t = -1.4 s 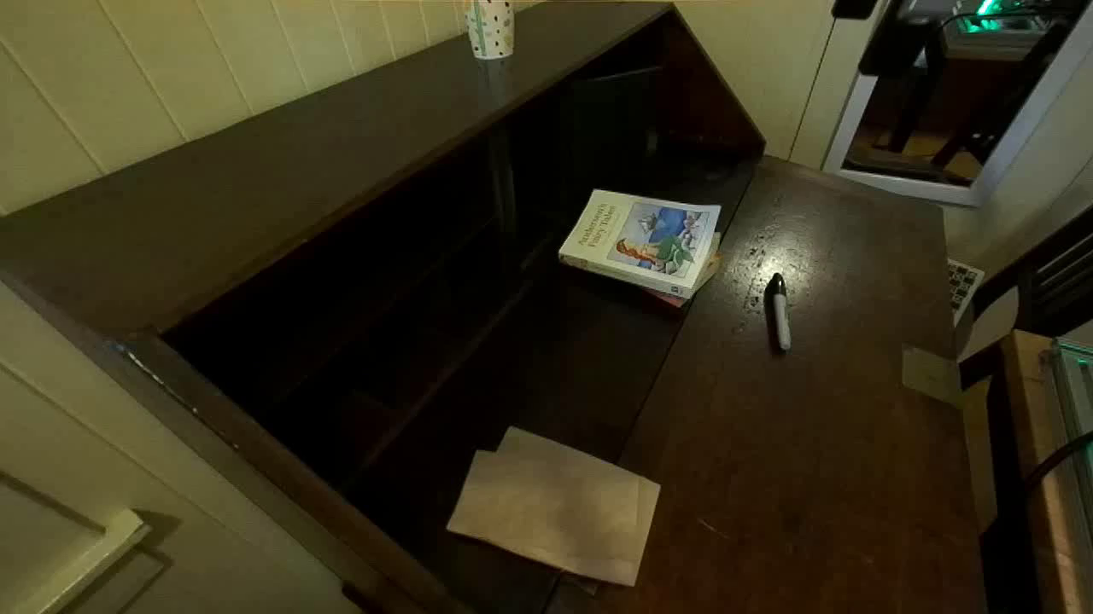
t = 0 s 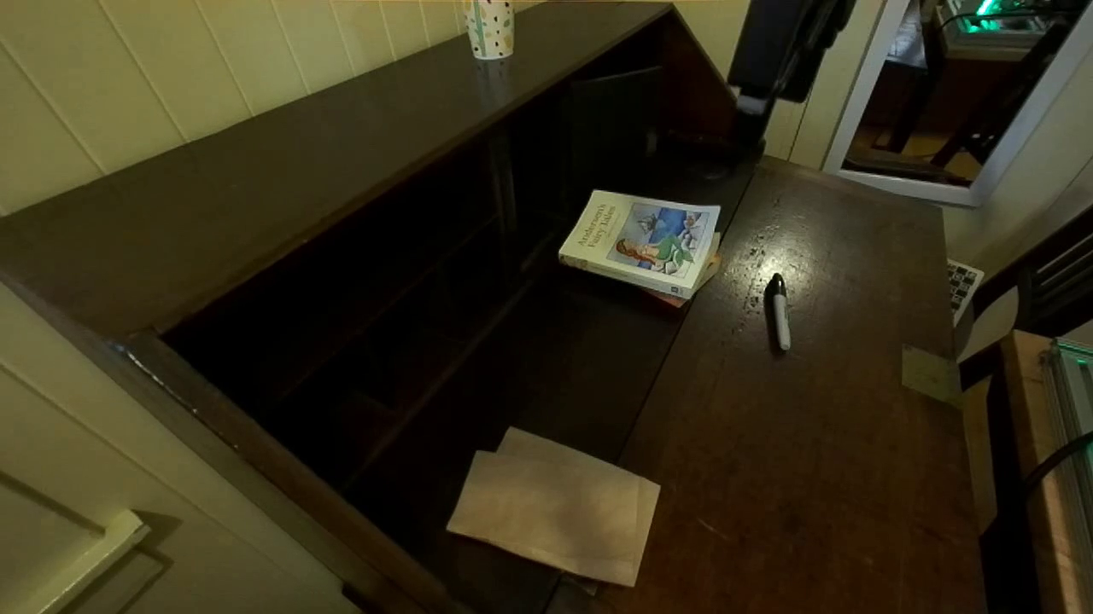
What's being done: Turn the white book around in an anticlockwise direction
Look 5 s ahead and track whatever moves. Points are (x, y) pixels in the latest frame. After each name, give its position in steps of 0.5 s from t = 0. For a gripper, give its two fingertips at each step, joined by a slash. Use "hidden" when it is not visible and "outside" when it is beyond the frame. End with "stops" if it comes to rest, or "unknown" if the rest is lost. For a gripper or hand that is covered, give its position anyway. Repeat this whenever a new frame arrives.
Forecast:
gripper: (790, 93)/(745, 136) (738, 165)/(688, 201) (733, 178)/(683, 214) (733, 184)/(674, 216) (714, 216)/(651, 235) (690, 240)/(631, 246) (667, 251)/(639, 252) (651, 251)/(650, 252) (656, 255)/(656, 255) (664, 255)/(664, 255) (681, 248)/(681, 248)

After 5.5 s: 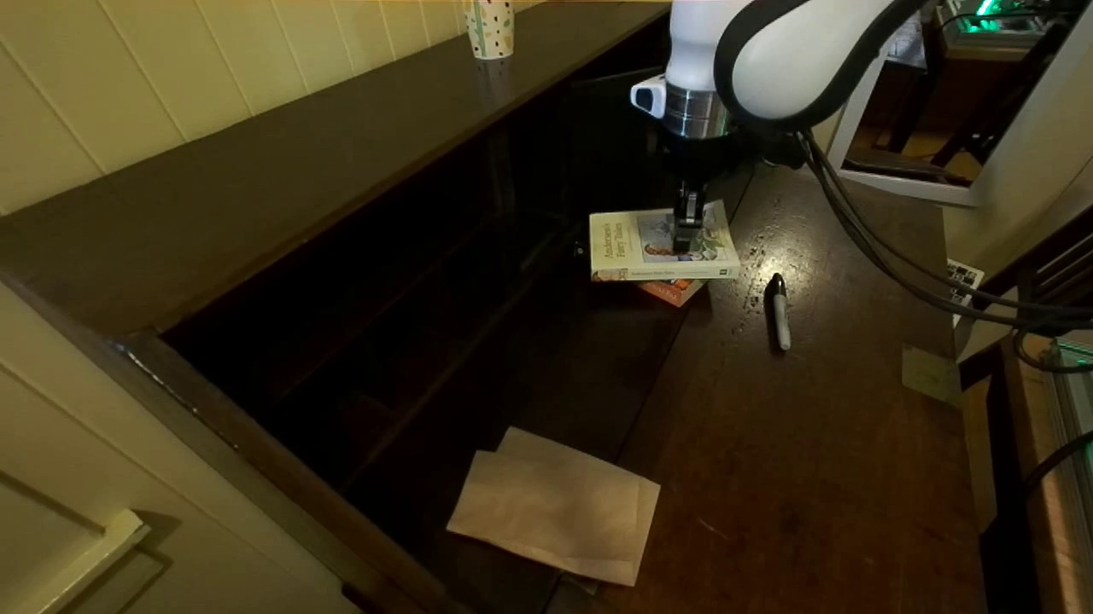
gripper: (682, 248)/(682, 248) (684, 223)/(683, 223) (685, 233)/(685, 233) (677, 246)/(677, 246) (678, 246)/(677, 246) (676, 246)/(675, 247) (664, 251)/(663, 251) (662, 255)/(662, 256) (667, 252)/(667, 252) (712, 219)/(712, 220) (747, 223)/(747, 223)

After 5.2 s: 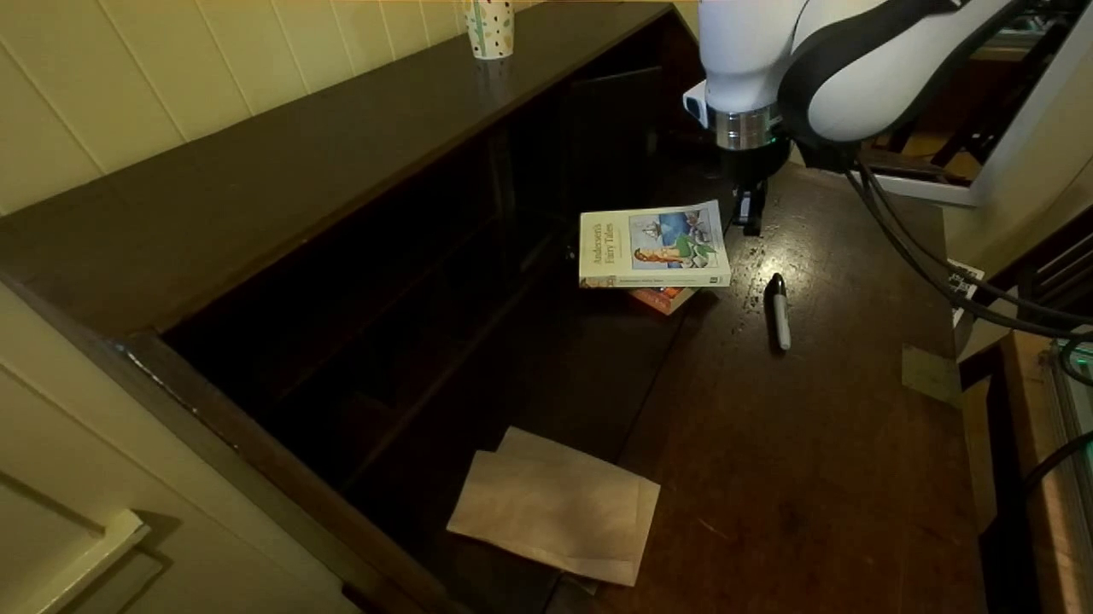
gripper: (753, 231)/(753, 231) (754, 229)/(753, 229) (728, 238)/(728, 238) (707, 228)/(706, 228) (697, 222)/(696, 222) (685, 224)/(684, 224) (675, 213)/(674, 213) (688, 185)/(687, 185) (669, 159)/(669, 160) (612, 201)/(611, 201) (579, 252)/(578, 252)

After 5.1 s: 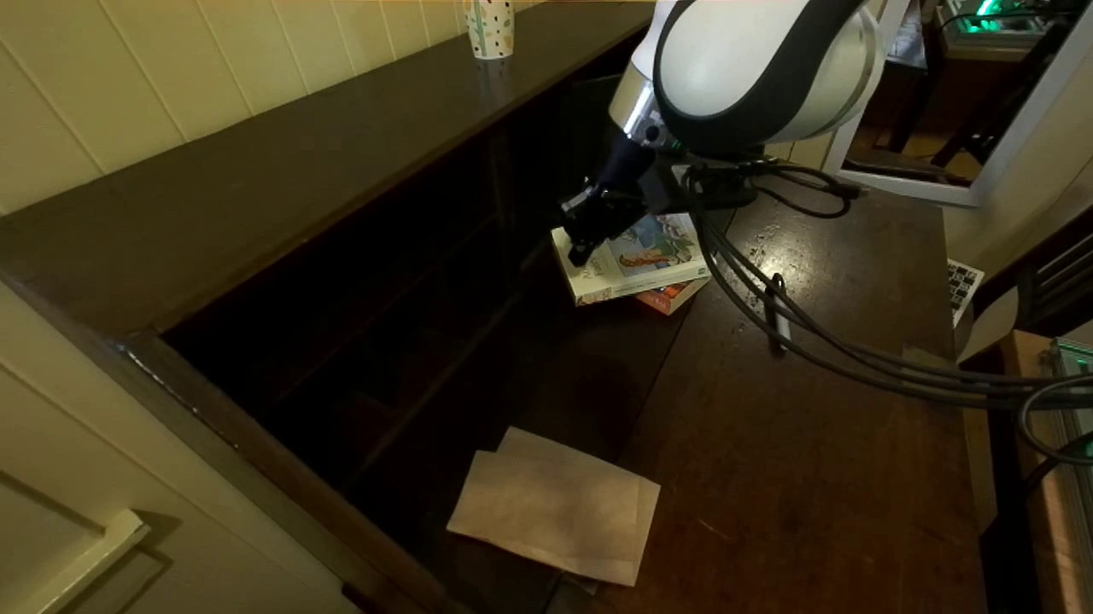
gripper: (577, 261)/(576, 262) (563, 274)/(563, 275) (561, 293)/(561, 293) (565, 302)/(564, 302) (579, 314)/(579, 314) (614, 315)/(614, 315) (645, 315)/(645, 315) (663, 312)/(662, 313) (697, 239)/(697, 239) (733, 214)/(732, 215) (714, 231)/(714, 232)

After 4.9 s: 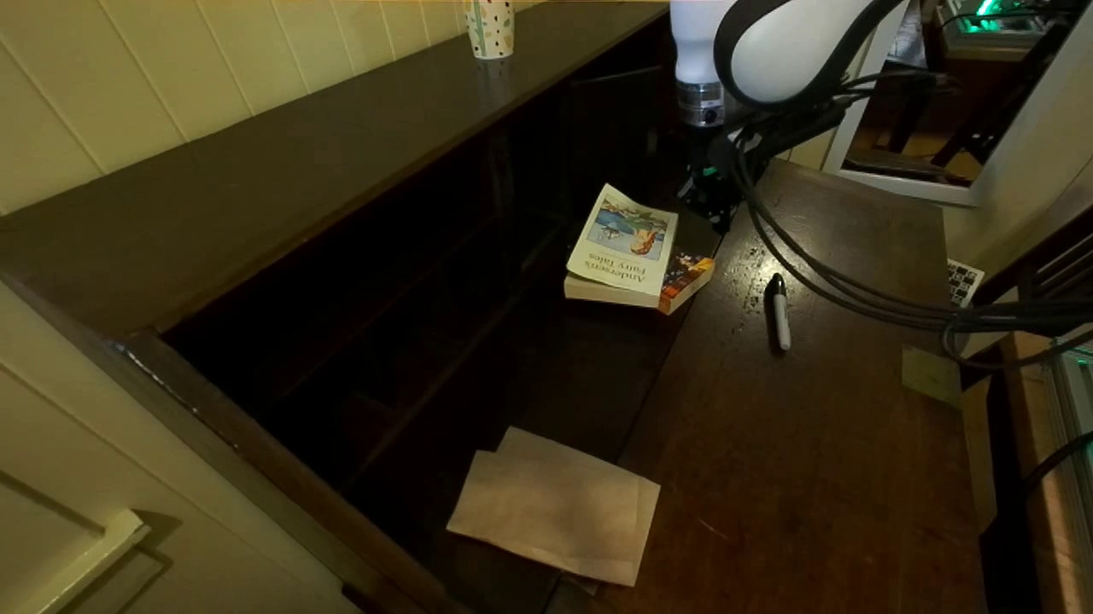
gripper: (724, 228)/(723, 228) (687, 225)/(686, 226) (656, 222)/(656, 222) (637, 215)/(637, 215) (643, 211)/(643, 211) (647, 194)/(647, 194) (634, 238)/(633, 238) (634, 263)/(633, 263) (638, 263)/(638, 263) (645, 260)/(645, 260) (660, 249)/(660, 249)

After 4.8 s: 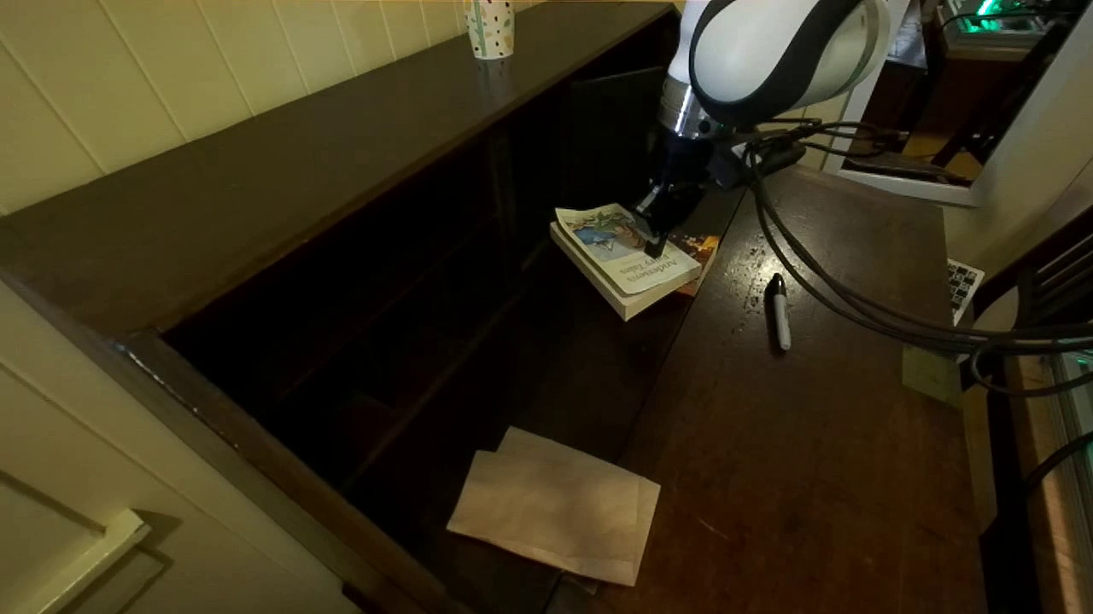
white paperback book: (625, 259) (631, 256) (637, 252) (637, 252) (637, 252) (638, 251) (639, 249) stops
gripper: (654, 254)/(654, 254) (670, 242)/(669, 242) (670, 244)/(669, 244) (651, 255)/(651, 256) (624, 281)/(624, 281) (633, 295)/(633, 295) (647, 298)/(647, 299) (659, 286)/(659, 286) (667, 277)/(666, 278) (664, 247)/(664, 247) (676, 198)/(671, 203)

